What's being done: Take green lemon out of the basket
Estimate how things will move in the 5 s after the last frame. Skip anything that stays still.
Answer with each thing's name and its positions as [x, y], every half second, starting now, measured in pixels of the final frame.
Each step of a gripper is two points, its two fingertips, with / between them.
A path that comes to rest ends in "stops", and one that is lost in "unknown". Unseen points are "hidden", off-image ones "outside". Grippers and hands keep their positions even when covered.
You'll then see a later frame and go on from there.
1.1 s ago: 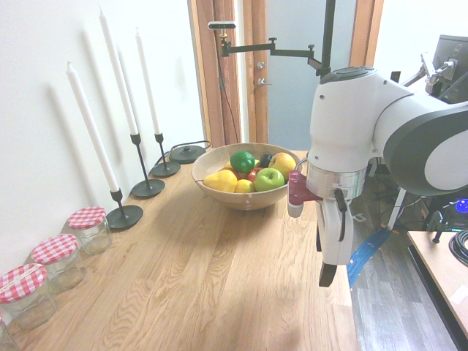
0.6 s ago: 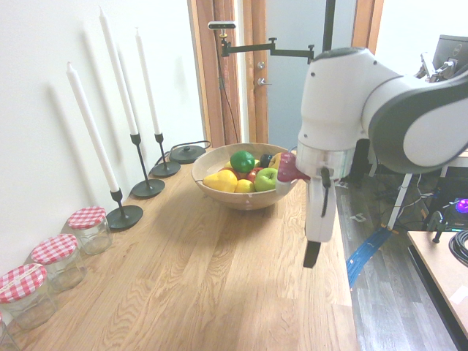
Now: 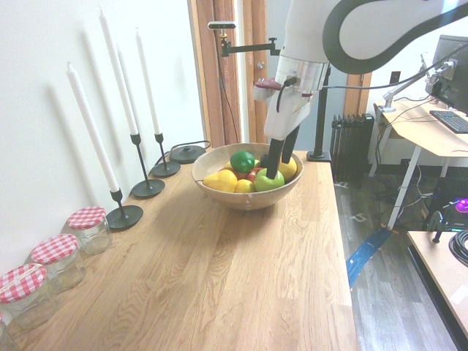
green lemon: [242, 162] [242, 162] [242, 161] [242, 161] [243, 160] [244, 159] [238, 149] [220, 133] [199, 153] [197, 204] [212, 250]
gripper: [284, 160]/[271, 174] [267, 138]/[248, 143] [259, 140]/[239, 143] [259, 156]/[239, 160] [252, 154]/[232, 158] [251, 153]/[233, 157] [245, 149]/[233, 152] [226, 123]/[215, 126] [195, 138]/[183, 145] [198, 192]/[189, 205] [209, 240]/[201, 256]

